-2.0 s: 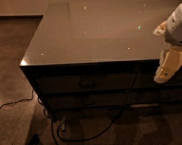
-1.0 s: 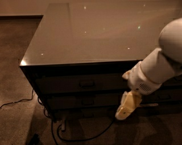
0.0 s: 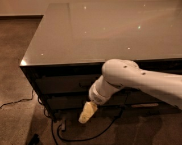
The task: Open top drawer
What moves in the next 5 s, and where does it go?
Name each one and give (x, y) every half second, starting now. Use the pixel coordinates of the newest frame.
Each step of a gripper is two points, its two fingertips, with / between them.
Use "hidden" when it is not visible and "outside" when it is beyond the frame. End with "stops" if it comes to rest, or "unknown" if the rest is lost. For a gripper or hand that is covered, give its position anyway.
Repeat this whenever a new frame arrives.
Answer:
robot gripper with yellow fingers: (91, 86)/(81, 122) (93, 82)/(84, 116) (96, 78)/(89, 113) (95, 77)/(89, 110) (94, 71)/(87, 104) (95, 68)/(88, 98) (95, 67)/(88, 96) (96, 68)/(88, 96) (97, 68)/(89, 96) (96, 68)/(89, 96) (101, 69)/(93, 97)

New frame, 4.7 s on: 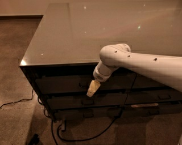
robot gripper with yellow fingers: (96, 68)/(89, 96) (103, 69)/(95, 97) (108, 70)/(99, 99) (110, 71)/(100, 100) (110, 71)/(100, 101) (109, 71)/(101, 101) (107, 71)/(102, 101) (106, 71)/(103, 101) (105, 71)/(104, 98) (104, 71)/(103, 98) (105, 73)/(104, 96)

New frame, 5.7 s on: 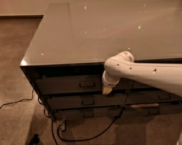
gray drawer with metal handle: (86, 83) (86, 86) (86, 88) (86, 89) (86, 89) (86, 89) (86, 87) stops
robot gripper with yellow fingers: (106, 77)/(105, 93) (107, 82)/(106, 93) (107, 85)/(107, 94) (108, 86)/(108, 96) (108, 86)/(108, 96) (108, 84)/(108, 95) (108, 77)/(108, 98) (108, 72)/(109, 104) (106, 76)/(111, 108) (104, 78)/(111, 111) (103, 80)/(110, 109)

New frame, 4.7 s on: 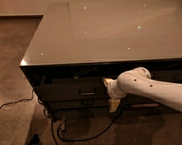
gray drawer with metal handle: (86, 86) (86, 87) (87, 88) (87, 88) (87, 89) (87, 90) (86, 90) (87, 90) stops
green chip bag: (83, 70) (84, 70) (84, 71) (84, 72) (84, 73) (84, 73) (84, 74) (84, 75) stops
robot gripper with yellow fingers: (103, 79)/(111, 112) (103, 81)/(109, 108) (104, 82)/(107, 102) (105, 83)/(108, 99) (111, 84)/(113, 98) (111, 84)/(113, 98) (111, 85)/(113, 98) (110, 84)/(114, 102) (108, 82)/(120, 116) (107, 81)/(119, 115) (103, 79)/(115, 112)

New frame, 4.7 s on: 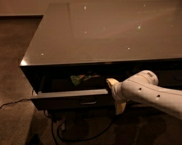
robot gripper with yellow fingers: (107, 80)/(118, 114) (101, 78)/(113, 111) (98, 78)/(111, 109) (100, 80)/(113, 110) (102, 81)/(115, 110) (104, 81)/(116, 111) (106, 81)/(117, 111) (106, 82)/(117, 112) (106, 83)/(119, 115) (107, 85)/(120, 116) (108, 89)/(118, 113)

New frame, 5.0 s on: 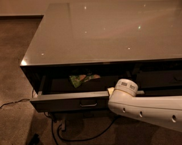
gray drawer with metal handle: (87, 93) (87, 93) (87, 94) (87, 95) (87, 95) (87, 96) (87, 98) (88, 100) stops
green chip bag: (84, 78) (84, 78) (84, 79) (84, 80) (84, 81) (84, 82) (84, 84) (84, 86) stops
robot gripper with yellow fingers: (108, 89)/(118, 113) (109, 90)/(117, 110) (110, 91)/(116, 108) (111, 93)/(117, 110) (111, 93)/(119, 114) (112, 92)/(123, 121) (115, 96)/(128, 133) (118, 101)/(131, 142) (119, 94)/(128, 133) (120, 83)/(126, 121) (121, 72)/(124, 110)

